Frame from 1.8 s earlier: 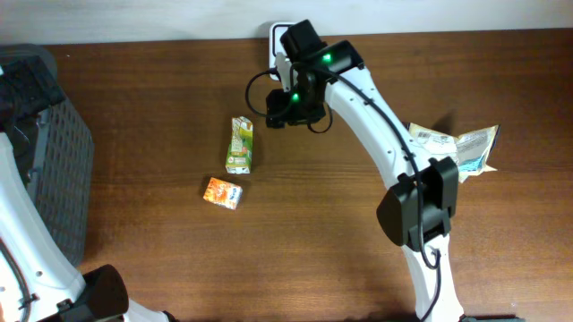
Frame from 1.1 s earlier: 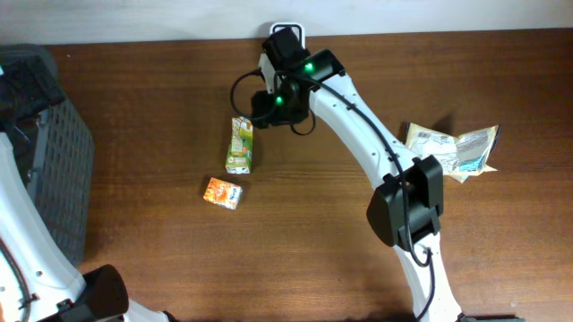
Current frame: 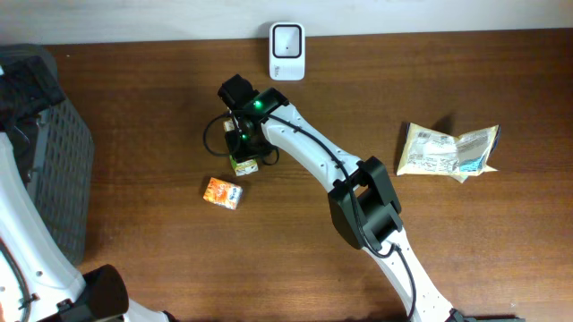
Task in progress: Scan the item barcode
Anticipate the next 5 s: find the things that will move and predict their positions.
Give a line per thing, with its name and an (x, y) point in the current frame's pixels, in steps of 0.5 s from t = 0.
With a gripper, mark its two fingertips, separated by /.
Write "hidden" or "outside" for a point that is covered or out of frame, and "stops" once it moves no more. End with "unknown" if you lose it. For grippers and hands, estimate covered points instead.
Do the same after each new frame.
green snack pouch: (240, 148) (241, 148) (264, 157) (266, 157) (266, 157) (274, 153) (287, 146) (299, 141) (310, 139) (320, 138) (330, 136)
robot's right gripper: (239, 159)/(250, 156) (248, 160)/(250, 160) (270, 166)/(276, 163) (270, 164)/(288, 154) (257, 151)/(273, 141) (258, 152)/(258, 152) (295, 129)/(295, 129) (267, 160)/(279, 148) (285, 135)/(301, 130) (292, 170)/(308, 164) (359, 121)/(376, 118)

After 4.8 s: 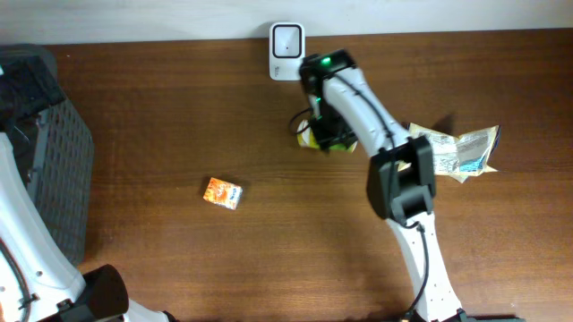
green snack pouch: (327, 137) (330, 135) (331, 134) (329, 135) (327, 135) (312, 136) (301, 138) (299, 138) (291, 122) (303, 78) (307, 43)
robot's right gripper: (333, 150)/(349, 145) (341, 109)/(363, 110) (317, 143)/(354, 151) (325, 155)/(348, 151) (329, 153)/(342, 148) (319, 150)/(319, 150) (298, 156)/(317, 148) (304, 154)/(309, 151) (294, 155)/(295, 155) (314, 86)/(314, 86) (312, 93)/(312, 93)

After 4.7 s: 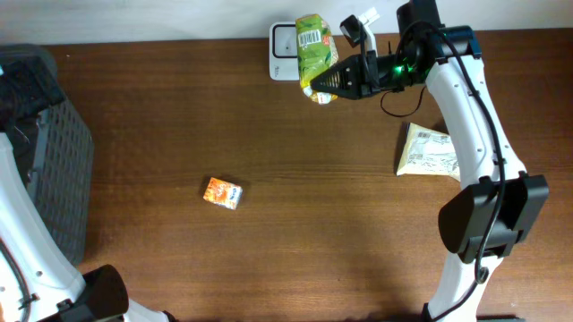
green snack pouch: (316, 58) (301, 33) (299, 21) (306, 20) (308, 23) (302, 32) (334, 53) (384, 90) (396, 137) (405, 152) (408, 155)
cream printed snack bag: (449, 152) (449, 152) (449, 152) (449, 152) (449, 152) (449, 152) (449, 152) (449, 152) (454, 154) (463, 156) (467, 157)
robot's right gripper: (313, 85)/(313, 85) (308, 92)/(309, 91) (301, 35)/(301, 35) (329, 28)/(329, 28) (326, 32)/(326, 32) (317, 40)/(317, 40) (323, 57)/(323, 57) (392, 114)/(392, 114) (388, 163)/(389, 163) (407, 170)/(426, 174) (289, 141)/(311, 132)

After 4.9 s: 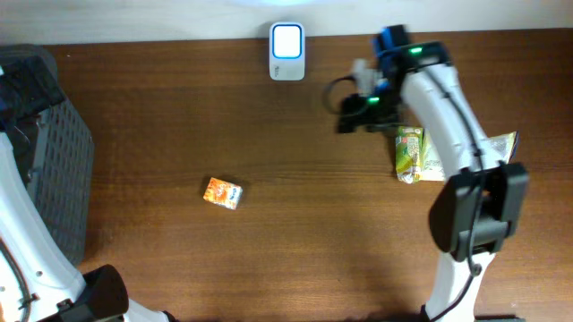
small orange tissue pack: (223, 193) (223, 193) (223, 193) (237, 174) (293, 98) (319, 86) (340, 75) hidden hidden hidden hidden
robot's right gripper: (327, 131)/(352, 128) (233, 184)/(245, 170) (233, 193)/(240, 185) (238, 194)/(238, 194) (331, 91)/(331, 91) (364, 74)/(364, 74) (342, 56)/(342, 56) (310, 26)/(311, 26) (306, 36)/(306, 36) (305, 36)/(305, 36) (297, 51)/(297, 51)

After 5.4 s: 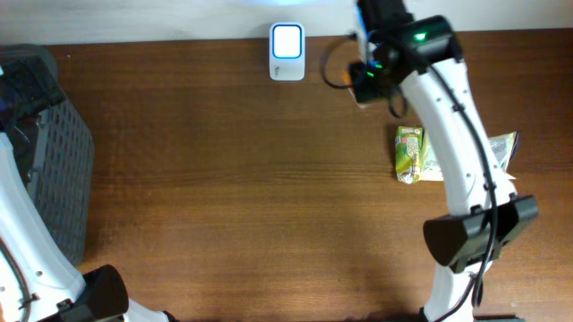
small orange tissue pack: (359, 88) (368, 153) (379, 153) stops
robot's right gripper: (372, 94)/(372, 94) (376, 154)/(377, 154) (389, 139)/(418, 139) (384, 95)/(440, 92) (389, 75)/(449, 69) (500, 46)/(571, 61) (462, 152)/(518, 160) (439, 177)/(482, 183) (423, 187)/(463, 197) stops

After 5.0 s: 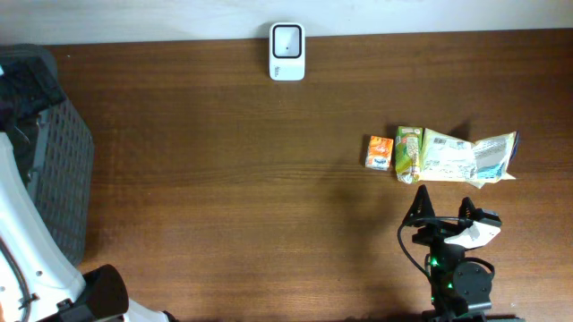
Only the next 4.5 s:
robot's left gripper: outside/(44, 84) (47, 95)/(109, 76) (100, 113)/(159, 105) (137, 163)/(191, 171) (140, 181)/(191, 186) (143, 196)/(193, 201) (140, 201)/(191, 207) stops

